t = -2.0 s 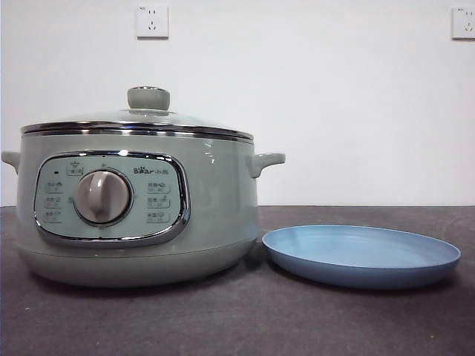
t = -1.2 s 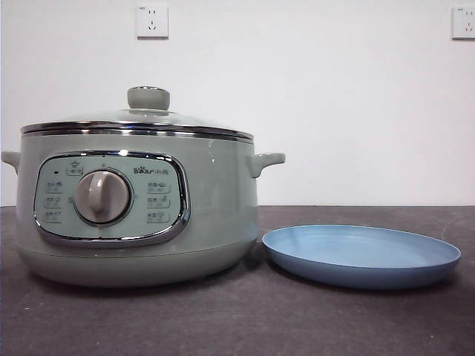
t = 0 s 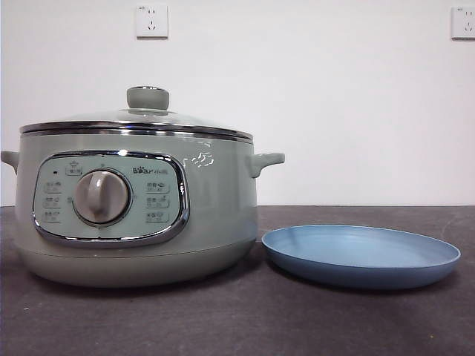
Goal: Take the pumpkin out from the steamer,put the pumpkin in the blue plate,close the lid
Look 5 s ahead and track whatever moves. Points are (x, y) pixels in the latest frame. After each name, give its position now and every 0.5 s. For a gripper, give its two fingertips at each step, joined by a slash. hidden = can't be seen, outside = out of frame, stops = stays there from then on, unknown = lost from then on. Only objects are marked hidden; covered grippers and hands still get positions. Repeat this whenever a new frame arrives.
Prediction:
glass steamer lid with knob: (138, 120) (138, 120) (138, 120) (138, 120) (138, 120) (138, 120) (138, 120) (137, 117) (121, 63) (83, 6) (67, 4)
left gripper: outside (13, 20)/(15, 16) (19, 12)/(21, 8) (38, 28)/(40, 24) (94, 53)/(108, 47) (131, 104)/(172, 93) (132, 102)/(164, 97) (132, 98)/(164, 93) (116, 41)/(147, 36) outside outside
right gripper: outside outside (440, 26)/(442, 30) (448, 40)/(450, 45) (442, 45)/(444, 49) (442, 46)/(444, 50) (442, 46)/(444, 50) (442, 48)/(445, 52) (422, 41)/(428, 50) (294, 4)/(345, 65) (161, 54)/(226, 91)

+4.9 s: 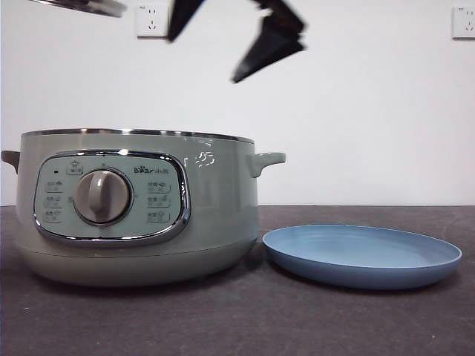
glass steamer lid with knob: (70, 3) (41, 7) (41, 9) (59, 5) (72, 4) (77, 4) (71, 4) (77, 20) (104, 73) (141, 111) (148, 117)
small orange pumpkin: hidden hidden (164, 141) (317, 59) (402, 104) (365, 194) (366, 232) (370, 236) stops
left gripper: outside outside outside outside outside outside outside outside (121, 83)/(153, 81) (138, 86)/(170, 83) (143, 95)/(174, 90)
right gripper: (170, 40)/(235, 81) (100, 152)/(165, 161) (126, 146)/(183, 140) (283, 65)/(342, 47) (363, 112)/(429, 93) (329, 199)/(394, 184) (329, 235)/(396, 226) (330, 151)/(402, 155) (369, 45)/(423, 58) (400, 0)/(441, 13) (402, 0)/(443, 15)

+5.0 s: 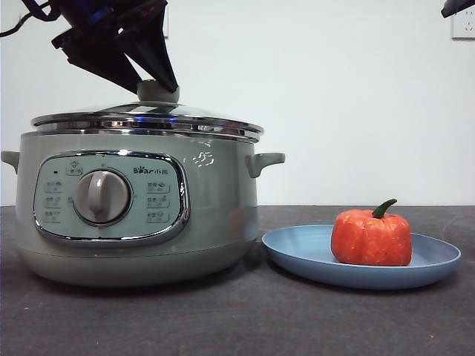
glass steamer lid with knob: (148, 117) (136, 117) stops
left gripper: (143, 95)/(174, 90) (131, 97)/(163, 96) (132, 97)/(165, 96) (133, 100)/(165, 97) (132, 98)/(170, 94) (112, 78)/(153, 68) (88, 33)/(105, 26) (6, 42)/(12, 37) (4, 42)/(10, 37) outside outside
right gripper: (402, 0)/(443, 16) (402, 0)/(444, 16) (402, 0)/(444, 16) (402, 0)/(444, 16) (401, 0)/(446, 18) (384, 2)/(451, 24) (392, 8)/(442, 23) (438, 29)/(443, 34) (443, 34)/(447, 40) stops

